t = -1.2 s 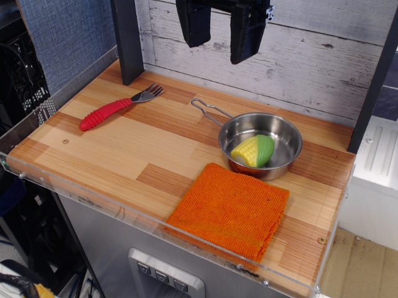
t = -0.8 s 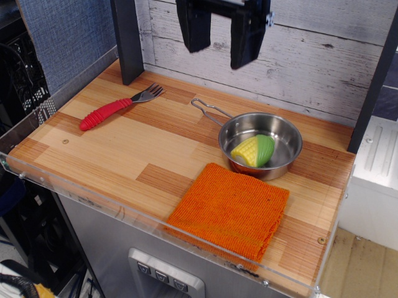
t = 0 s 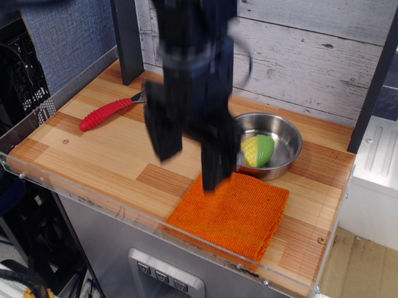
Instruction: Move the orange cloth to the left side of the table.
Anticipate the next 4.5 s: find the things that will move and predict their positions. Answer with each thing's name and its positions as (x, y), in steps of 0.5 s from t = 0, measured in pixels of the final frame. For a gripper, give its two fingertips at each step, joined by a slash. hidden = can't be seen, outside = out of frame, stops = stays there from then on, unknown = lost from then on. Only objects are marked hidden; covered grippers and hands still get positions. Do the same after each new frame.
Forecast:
orange cloth: (229, 212) (229, 212) (232, 209) (236, 204) (207, 186) (169, 166) (136, 154) (115, 158) (113, 165) (113, 165)
steel pan with toy corn: (257, 144) (257, 144) (259, 140) (263, 135) (264, 131) (264, 129) stops
black robot gripper: (169, 156)/(216, 187) (198, 207)/(244, 239) (224, 207)/(263, 239) (233, 201)/(264, 235) (204, 183)/(232, 214) (167, 163)/(192, 189) (134, 151)/(159, 173) (114, 149)/(141, 169) (108, 129)/(144, 144) (101, 111)/(142, 124)

